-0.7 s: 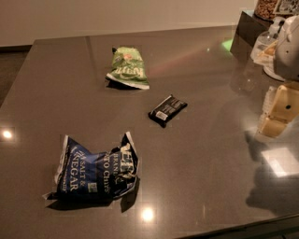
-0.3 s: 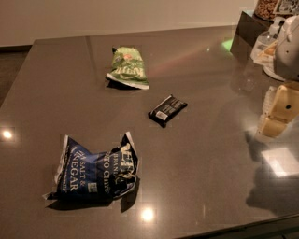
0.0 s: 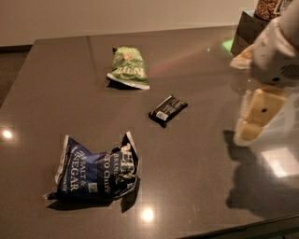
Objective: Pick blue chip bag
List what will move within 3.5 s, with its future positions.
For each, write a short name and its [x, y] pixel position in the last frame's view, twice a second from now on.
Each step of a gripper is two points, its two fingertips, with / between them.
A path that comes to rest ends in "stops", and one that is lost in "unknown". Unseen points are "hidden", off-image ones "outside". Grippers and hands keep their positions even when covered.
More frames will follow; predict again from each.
blue chip bag: [95, 172] [95, 172] [95, 172] [95, 172] [95, 172] [96, 165] [97, 158] [100, 133]
robot gripper: [240, 143]/[232, 64] [195, 167]/[178, 85] [162, 183]/[146, 106] [136, 195]/[123, 127] [109, 206]/[101, 148] [109, 188]/[102, 151] [108, 170]/[104, 154] [113, 143]/[107, 129]

